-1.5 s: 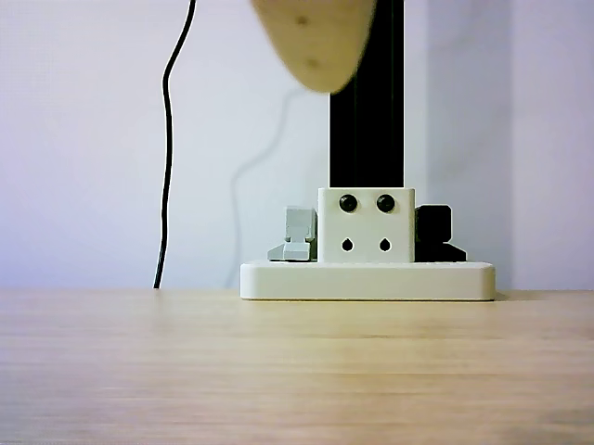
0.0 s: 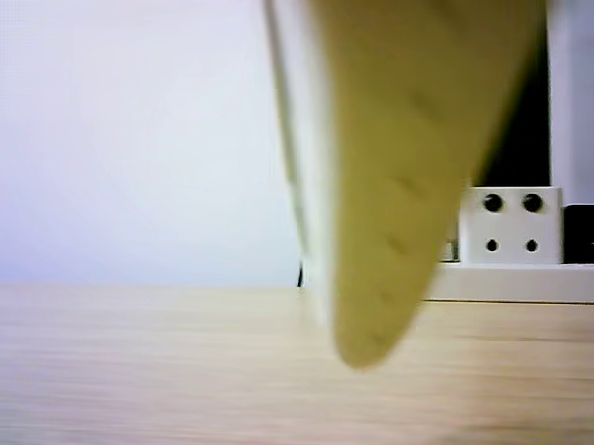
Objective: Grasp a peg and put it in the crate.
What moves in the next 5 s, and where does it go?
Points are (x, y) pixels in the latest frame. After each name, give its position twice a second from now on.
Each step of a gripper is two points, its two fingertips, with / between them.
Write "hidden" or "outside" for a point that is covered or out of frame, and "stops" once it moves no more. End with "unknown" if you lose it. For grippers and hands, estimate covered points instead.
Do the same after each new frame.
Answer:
blue clothes peg: hidden hidden hidden hidden (340, 378) (335, 375) (303, 375) (320, 377) (337, 380) (339, 209) (339, 0)
white robot gripper: (327, 324)/(360, 365) (341, 209)/(377, 221) (346, 213)/(386, 217) (346, 297)/(389, 307) (322, 321)/(387, 334) (228, 256)/(381, 263) (237, 338)/(380, 349) (273, 359)/(381, 369) (308, 380)/(382, 390) (314, 269)/(382, 283) outside

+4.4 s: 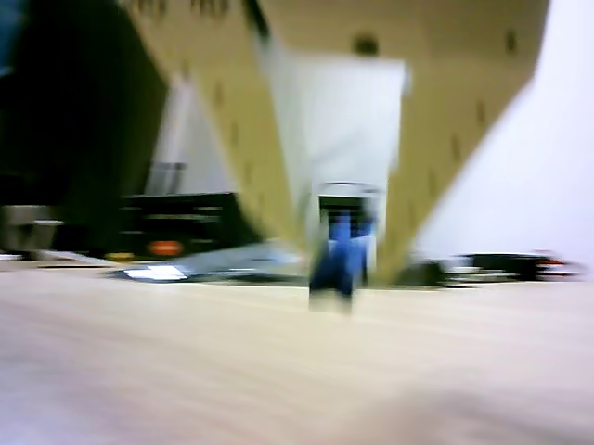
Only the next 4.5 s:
blue clothes peg: (340, 261) (338, 0) (343, 1) (342, 66) (341, 132) (332, 238) (342, 271) hidden hidden hidden
white robot gripper: (314, 269)/(382, 283) outside outside outside (317, 125)/(368, 137) (304, 181)/(371, 195) (330, 187)/(371, 195) outside outside outside

